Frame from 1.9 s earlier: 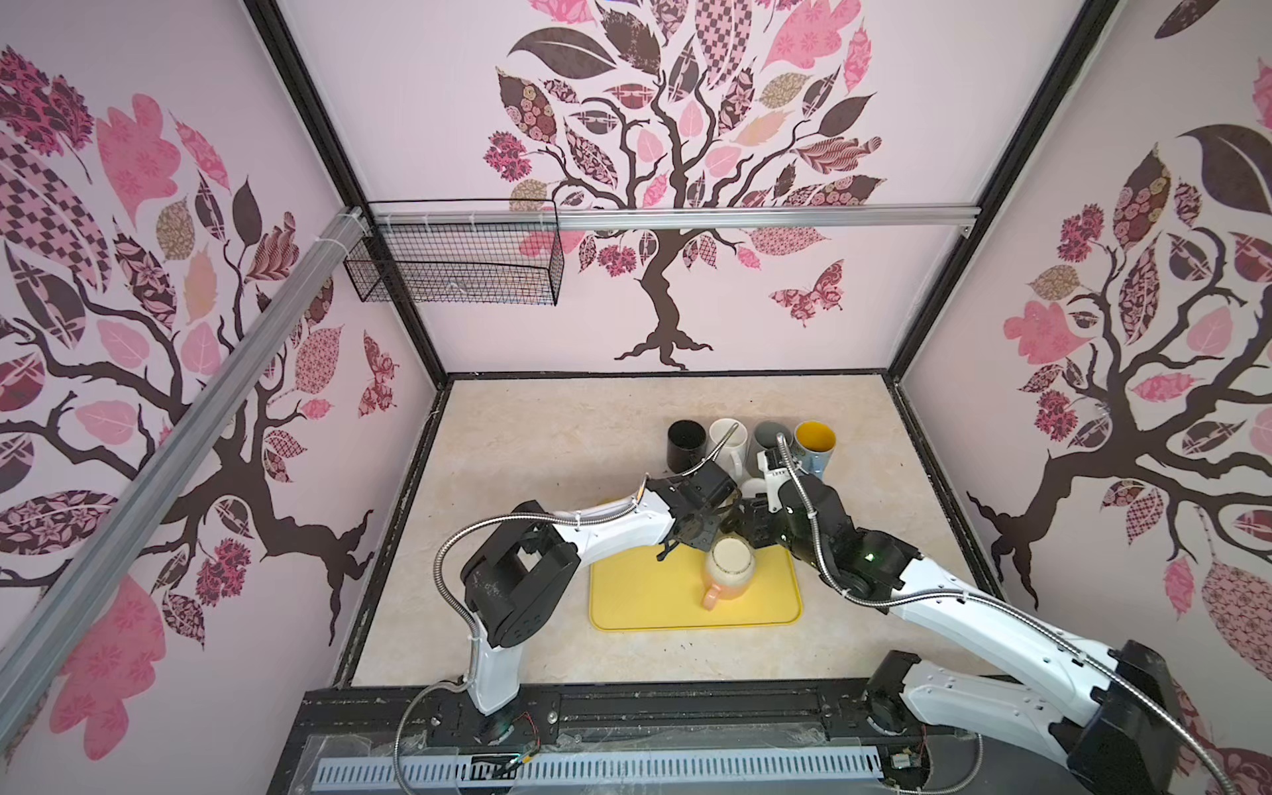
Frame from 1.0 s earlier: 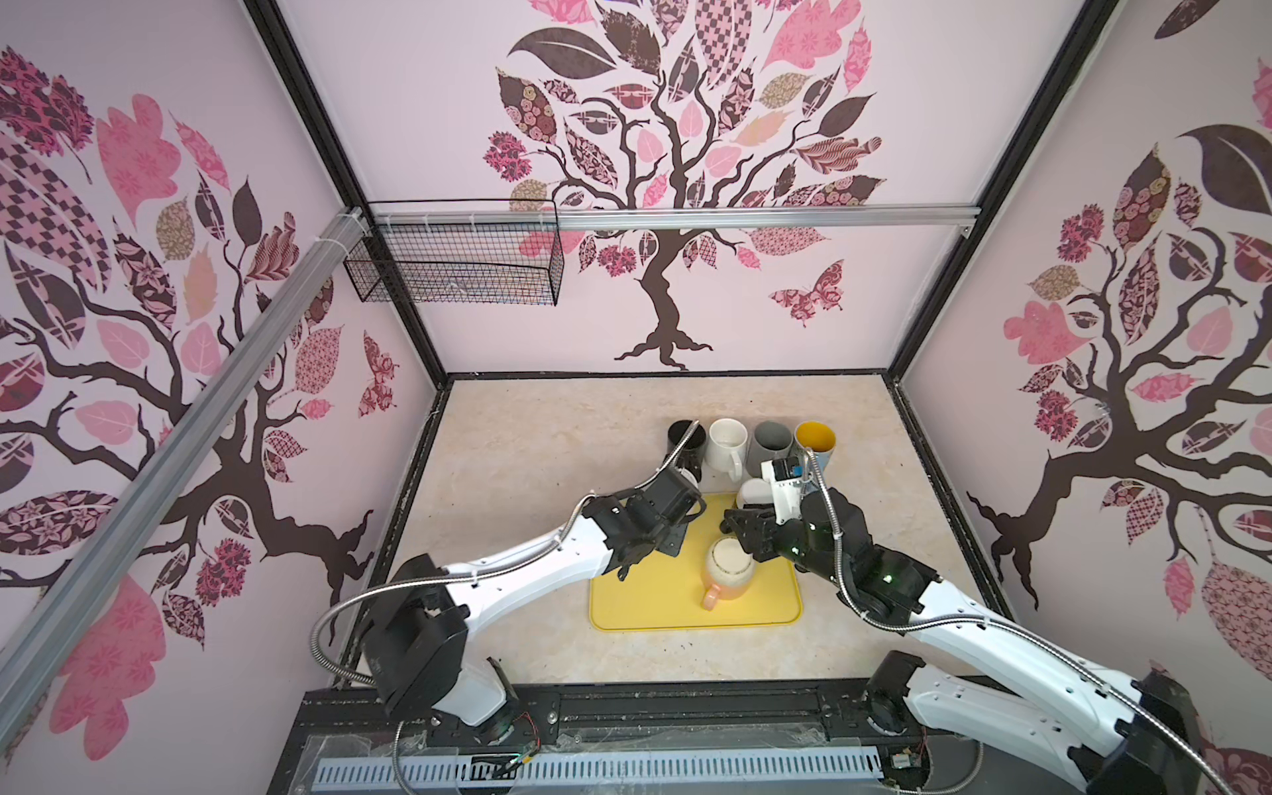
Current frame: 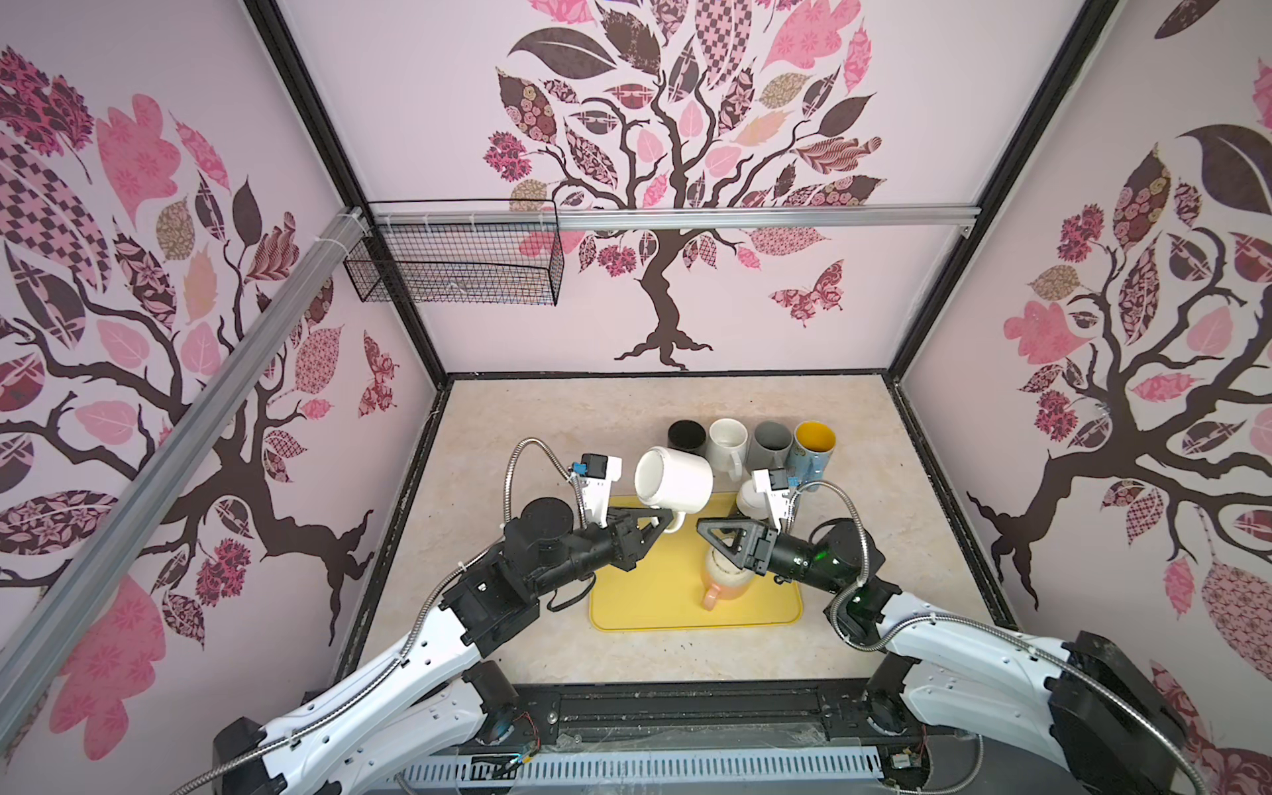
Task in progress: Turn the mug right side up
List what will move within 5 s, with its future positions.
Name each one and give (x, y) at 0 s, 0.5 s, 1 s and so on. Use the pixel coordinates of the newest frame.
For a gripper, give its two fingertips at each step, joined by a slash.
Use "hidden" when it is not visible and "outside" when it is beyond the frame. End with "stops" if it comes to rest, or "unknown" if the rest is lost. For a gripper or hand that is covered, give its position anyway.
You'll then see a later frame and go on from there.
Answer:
white mug with red interior: (674, 483) (696, 479) (701, 474) (696, 476) (694, 477) (694, 475) (686, 467) (675, 458) (663, 449) (652, 444) hidden
left gripper: (672, 517)/(668, 513) (694, 513)/(688, 509) (697, 511)/(691, 505) (698, 516)/(693, 511) (692, 514)/(688, 510) (691, 509)/(686, 505) (675, 518)/(670, 508) (646, 538)/(643, 517) (618, 557)/(617, 525) (611, 576)/(610, 541) (613, 588)/(611, 551)
right gripper: (698, 529)/(700, 519) (700, 521)/(704, 511) (703, 514)/(707, 506) (699, 513)/(704, 508) (698, 511)/(704, 507) (696, 507)/(702, 503) (689, 499)/(694, 494) (677, 489)/(683, 484) (665, 479)/(671, 473) (654, 474)/(660, 469) (649, 473)/(655, 469)

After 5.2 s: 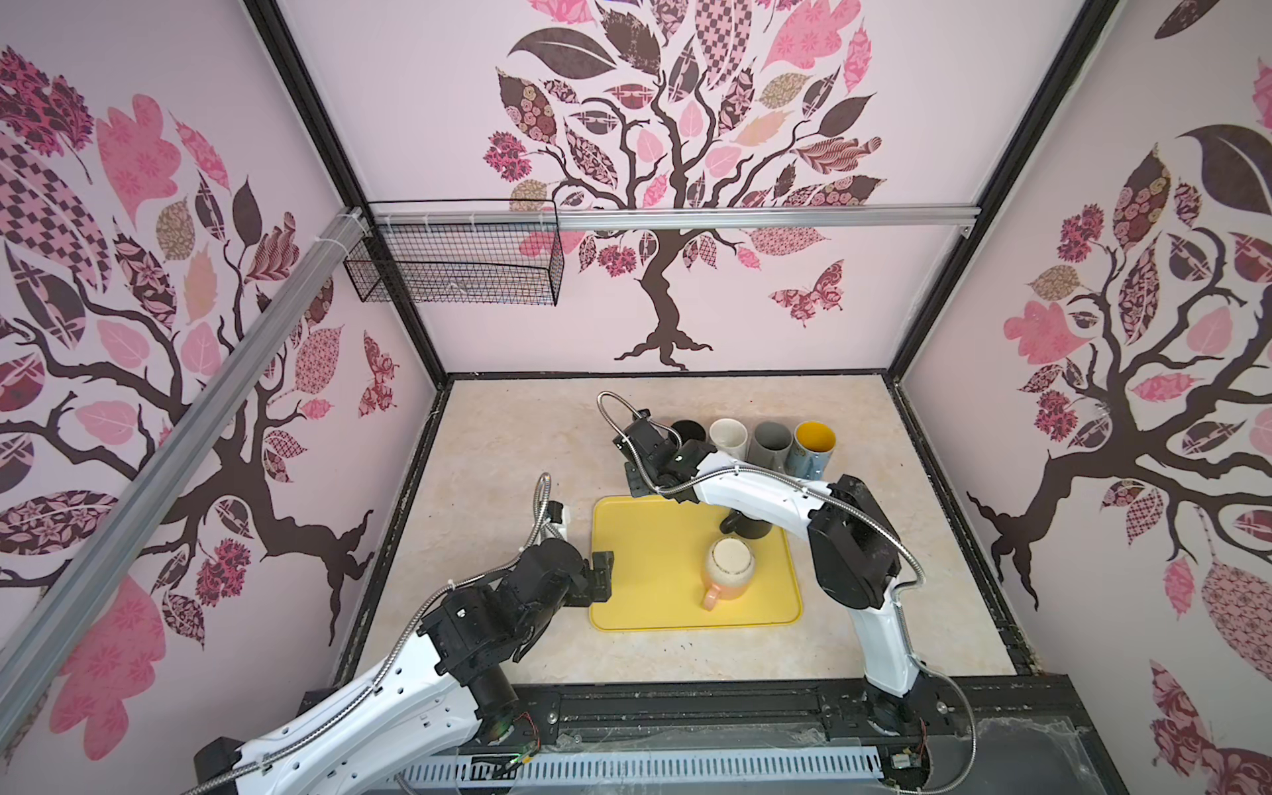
left gripper: (612, 590)/(610, 553) (614, 592)/(612, 554) (613, 593)/(611, 556) (611, 594)/(610, 556) (610, 594)/(610, 556) (612, 596)/(614, 558) (620, 606)/(624, 570) (632, 622)/(636, 586) (674, 634)/(676, 604) (722, 627)/(702, 607) (725, 614)/(702, 598)
right gripper: (648, 473)/(654, 469) (652, 474)/(658, 470) (654, 475)/(660, 471) (652, 476)/(661, 470) (646, 479)/(668, 469) (652, 487)/(674, 475) (712, 527)/(718, 497) (739, 558)/(737, 527) (773, 578)/(769, 545) (785, 584)/(779, 548) (787, 582)/(781, 546)

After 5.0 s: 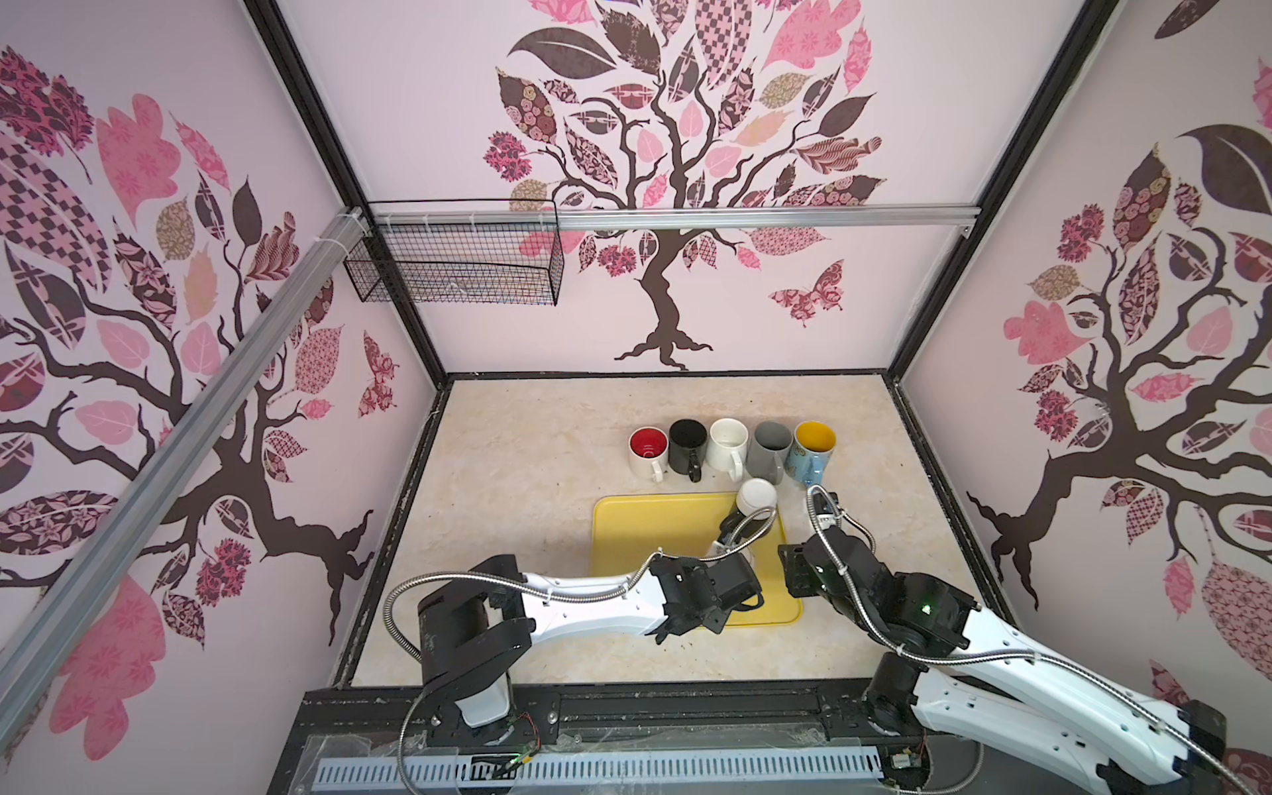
peach and cream mug: (727, 568) hidden hidden hidden (703, 521) (677, 494) (672, 485) (682, 479) (694, 476) (684, 477) (682, 477)
left gripper: (725, 614)/(702, 598) (722, 608)/(704, 596) (718, 603)/(707, 595) (713, 594)/(707, 590) (694, 564)/(688, 558) (672, 535)/(666, 529) (682, 524)/(676, 519) (698, 518)/(692, 513) (710, 513)/(704, 509) (707, 516)/(701, 510) (694, 517)/(689, 512)
right gripper: (787, 582)/(781, 547) (787, 582)/(781, 545) (787, 582)/(781, 544) (787, 580)/(780, 543) (779, 581)/(771, 548) (750, 579)/(743, 556) (729, 550)/(729, 535) (715, 535)/(720, 524) (708, 527)/(714, 519) stops

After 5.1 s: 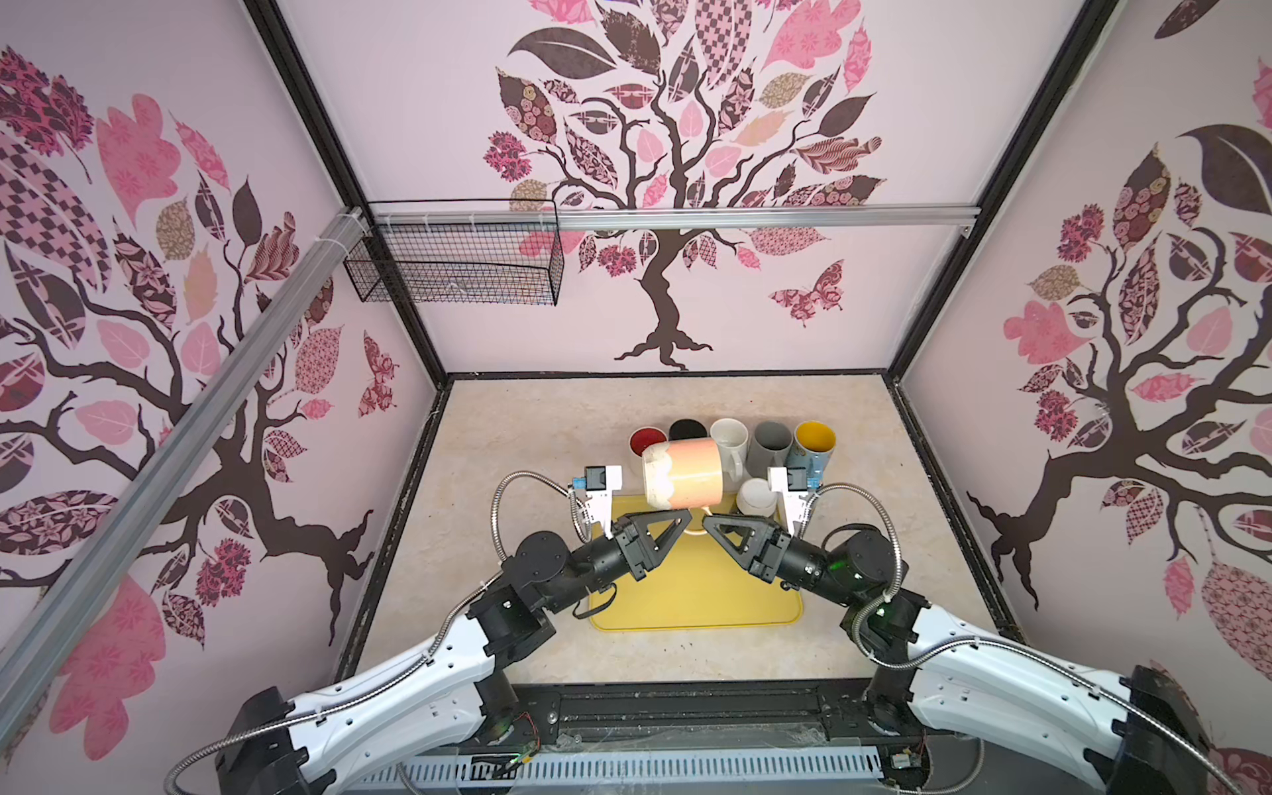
peach and cream mug: (682, 477) (684, 473) (688, 475) (665, 465) (632, 452) (599, 438) (603, 448) stops
left gripper: (692, 517)/(686, 513) (693, 511)/(688, 507) (697, 514)/(691, 510) (669, 530)/(666, 519) (630, 552)/(630, 530) (591, 573)/(595, 542) (594, 578)/(598, 545) stops
right gripper: (702, 523)/(708, 517) (703, 517)/(709, 511) (700, 515)/(706, 509) (673, 503)/(678, 498) (636, 488)/(642, 483) (599, 472)/(605, 468) (607, 475)/(613, 471) (610, 477)/(619, 472) (605, 479)/(623, 470) (609, 482)/(629, 471) (663, 505)/(665, 477)

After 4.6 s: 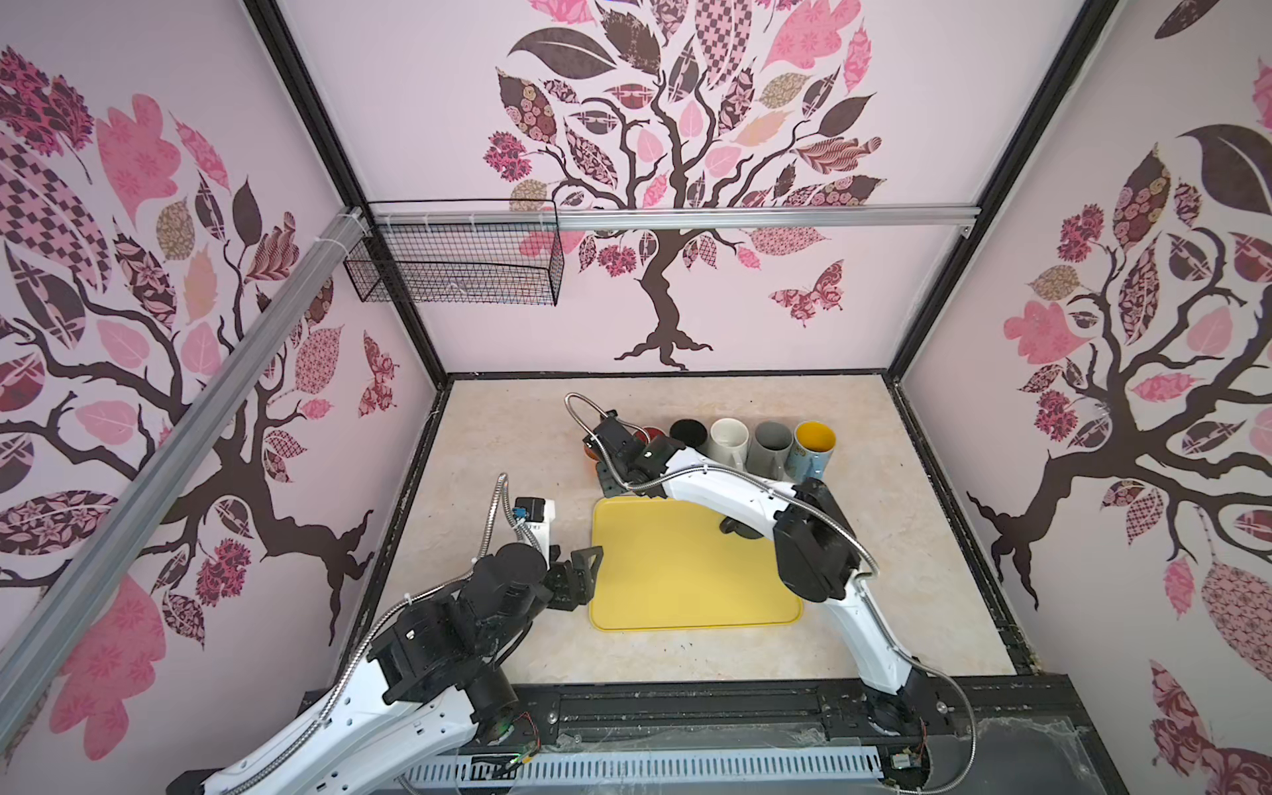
black mug with white base: (753, 507) (753, 507) (753, 507) (753, 507) (753, 507) (753, 507) (753, 507) (754, 506) (756, 503) (751, 496) (734, 481)
left gripper: (598, 578)/(602, 547) (604, 578)/(608, 547) (635, 580)/(642, 550) (672, 579)/(678, 550) (736, 554)/(716, 531) (743, 536)/(721, 517) (738, 533)/(721, 517) (735, 529)/(725, 519) (734, 523)/(728, 517) (731, 518)/(725, 512) (717, 511)/(711, 505)
right gripper: (610, 483)/(630, 471) (678, 513)/(674, 483) (710, 523)/(706, 494) (741, 533)/(737, 503) (764, 535)/(760, 501) (771, 538)/(767, 503) stops

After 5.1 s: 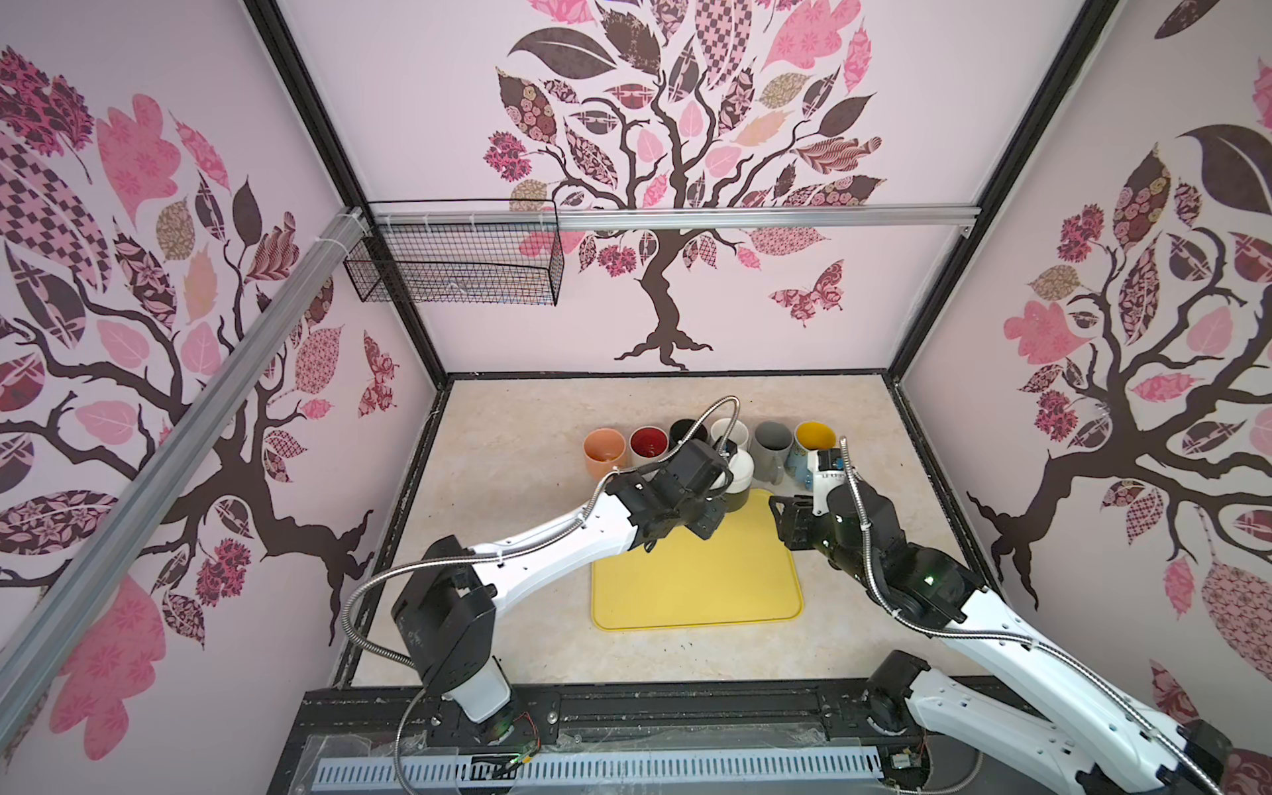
black mug with white base: (729, 477) (691, 444) (708, 441) (723, 438) (720, 435) (714, 434) (707, 432) (683, 427) (632, 419) (580, 430) (561, 443)
left gripper: (713, 509)/(708, 503) (690, 480)/(684, 474) (712, 475)/(706, 469) (726, 474)/(720, 469) (725, 474)/(719, 469) (714, 488)/(708, 482) (702, 502)/(696, 494) (657, 527)/(653, 507) (589, 559)/(589, 525) (572, 576)/(574, 543) (567, 582)/(569, 549)
right gripper: (777, 533)/(771, 497) (753, 529)/(746, 507) (725, 497)/(729, 486) (729, 482)/(735, 471) (726, 471)/(732, 465) (718, 468)/(724, 463) (710, 466)/(716, 460) (685, 461)/(691, 455) (635, 455)/(641, 449) (586, 466)/(592, 460) (567, 474)/(573, 468)

